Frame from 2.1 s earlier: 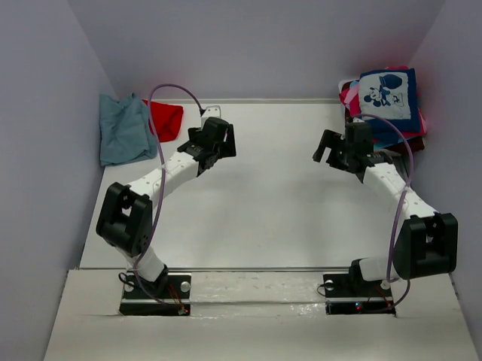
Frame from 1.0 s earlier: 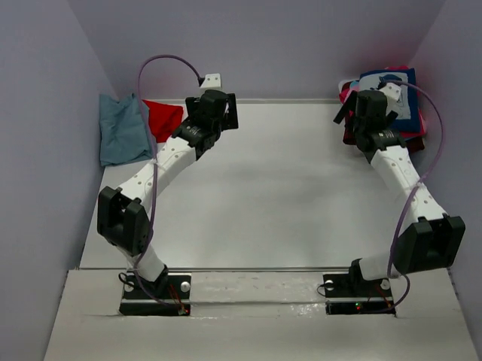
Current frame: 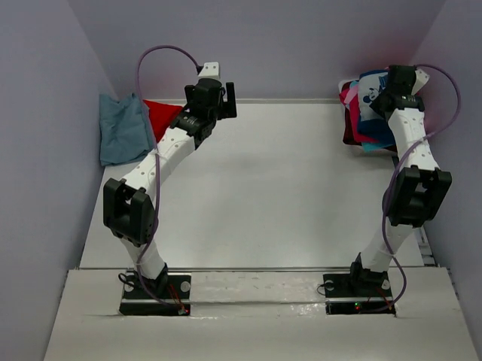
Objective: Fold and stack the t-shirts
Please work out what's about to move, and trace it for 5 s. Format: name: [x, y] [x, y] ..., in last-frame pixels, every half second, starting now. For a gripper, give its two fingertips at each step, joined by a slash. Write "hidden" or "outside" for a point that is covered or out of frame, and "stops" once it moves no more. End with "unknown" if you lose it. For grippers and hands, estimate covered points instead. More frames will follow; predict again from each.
navy blue t-shirt with cartoon mouse print: [388, 105] [386, 106] [383, 107] [380, 109] [359, 120] [291, 136] [293, 162] [286, 177] [276, 181] stops
robot's left gripper: [204, 106]/[230, 104] [204, 109]/[229, 107] [205, 111]/[230, 109] [204, 112]/[228, 110] [205, 111]/[229, 109] [203, 110]/[228, 109] [200, 113]/[225, 111] [202, 117]/[227, 115] [199, 121]/[224, 118] [199, 122]/[224, 119] [199, 127]/[224, 123]
robot's right gripper: [380, 107]/[386, 111] [369, 103]/[381, 112] [366, 112]/[375, 119] [363, 119]/[363, 119] [350, 106]/[350, 107] [307, 116]/[307, 116] [276, 138]/[291, 139] [263, 166]/[276, 166] [243, 195]/[255, 193] [237, 199]/[249, 197] [239, 196]/[239, 196]

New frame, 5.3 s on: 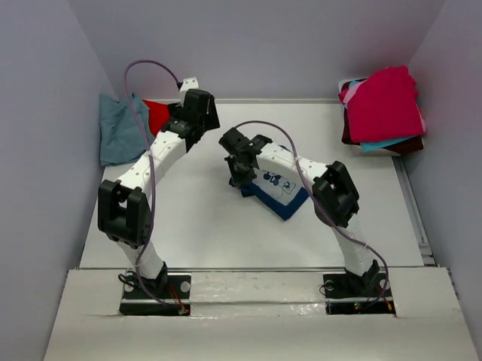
navy blue t-shirt with cartoon mouse print: [273, 183] [227, 182] [234, 197] [240, 201] [243, 202] [245, 202] stops
robot's left gripper: [186, 125]/[210, 119] [191, 125]/[217, 120] [193, 132]/[220, 127] [193, 178]/[218, 173] [195, 203]/[218, 196] [187, 213]/[207, 203] [187, 212]/[205, 202] [189, 211]/[204, 203] [196, 209]/[198, 208] [190, 210]/[203, 203] [191, 212]/[204, 205]
robot's right gripper: [239, 186]/[239, 186] [248, 128]/[248, 128] [278, 157]/[278, 157] [284, 176]/[284, 176] [298, 178]/[298, 178] [310, 180]/[310, 180] [314, 182]/[314, 182] [315, 186]/[315, 186] [313, 184]/[322, 186] [295, 183]/[311, 187] [268, 196]/[286, 196]

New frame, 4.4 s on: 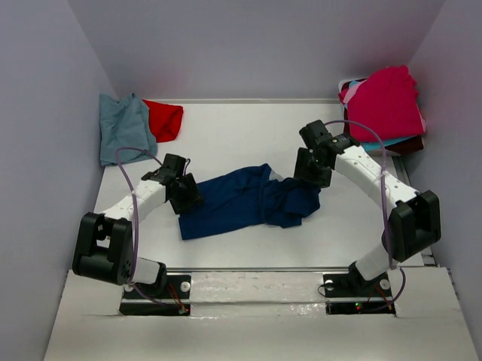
navy blue t-shirt with cartoon mouse print: [247, 202] [247, 202] [247, 202] [247, 202] [247, 202] [248, 201] [256, 198] [263, 193] stops
robot's right gripper: [298, 183]/[315, 186] [270, 196]/[287, 197] [264, 209]/[281, 209] [255, 218]/[270, 217] [260, 216]/[260, 216] [260, 182]/[260, 182] [295, 155]/[295, 155] [312, 135]/[312, 135] [318, 135]/[323, 136] [313, 138]/[322, 140] [315, 181]/[323, 184]

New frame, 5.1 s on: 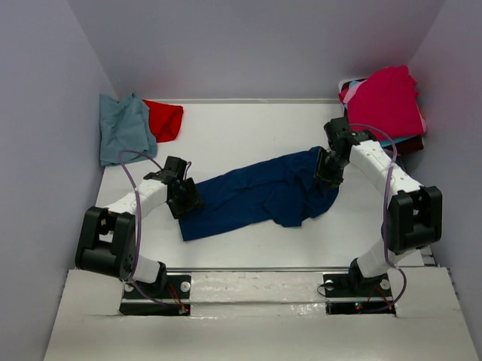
robot's left gripper: [188, 216]/[202, 208] [188, 216]/[203, 208] [188, 216]/[202, 208] [187, 214]/[201, 207] [187, 216]/[201, 208] [187, 216]/[201, 209] [187, 217]/[201, 210] [192, 211]/[202, 206] [190, 207]/[202, 201] stops
robot's right gripper: [313, 186]/[322, 188] [303, 189]/[314, 192] [305, 193]/[305, 193] [301, 151]/[301, 151] [301, 134]/[301, 134] [318, 117]/[318, 117] [325, 118]/[325, 118] [322, 127]/[322, 127] stops

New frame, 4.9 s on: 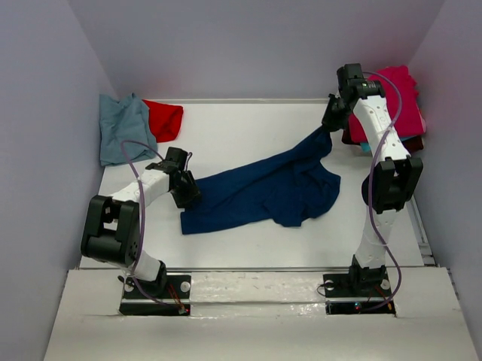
navy blue t-shirt with cartoon mouse print: [266, 188] [264, 186] [262, 184] [261, 178] [264, 162] [267, 136] [264, 137] [259, 145] [256, 159] [261, 187] [262, 200]
robot's left gripper: [191, 206]/[200, 201] [195, 204]/[197, 203] [196, 203]/[196, 203] [194, 140]/[194, 140] [187, 124]/[187, 124] [175, 99]/[175, 99] [163, 83]/[163, 83] [157, 102]/[157, 102] [144, 126]/[144, 126] [122, 148]/[122, 148] [110, 145]/[110, 145]
robot's right gripper: [323, 131]/[323, 131] [322, 132]/[322, 132] [322, 134]/[322, 134] [321, 111]/[321, 111] [325, 93]/[325, 93] [332, 76]/[332, 76] [343, 59]/[343, 59] [349, 72]/[349, 72] [353, 102]/[353, 102] [381, 125]/[381, 125] [372, 116]/[372, 116]

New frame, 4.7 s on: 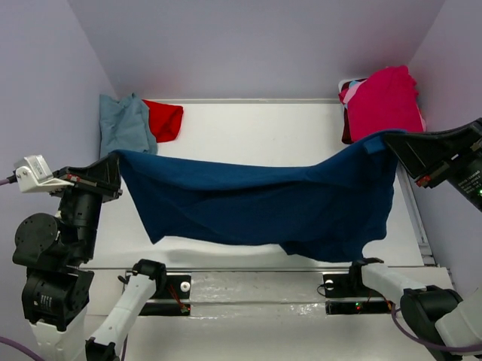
navy blue t-shirt with cartoon mouse print: [266, 202] [260, 198] [254, 194] [251, 192] [251, 189] stops
robot's left gripper: [116, 149]/[116, 149] [125, 136]/[125, 136] [169, 145]/[169, 145] [184, 147]/[184, 147] [189, 121]/[189, 121] [185, 130]/[185, 130] [177, 131]/[182, 129] [173, 131]/[190, 124] [190, 166]/[207, 160] [190, 190]/[206, 184] [190, 195]/[202, 191]
robot's right gripper: [389, 125]/[389, 125] [352, 111]/[352, 111] [326, 122]/[326, 122] [310, 131]/[310, 131] [304, 117]/[304, 117] [306, 119]/[306, 119] [312, 122]/[312, 122] [305, 122]/[320, 130] [281, 166]/[297, 171] [290, 209]/[303, 213] [288, 218]/[295, 220]

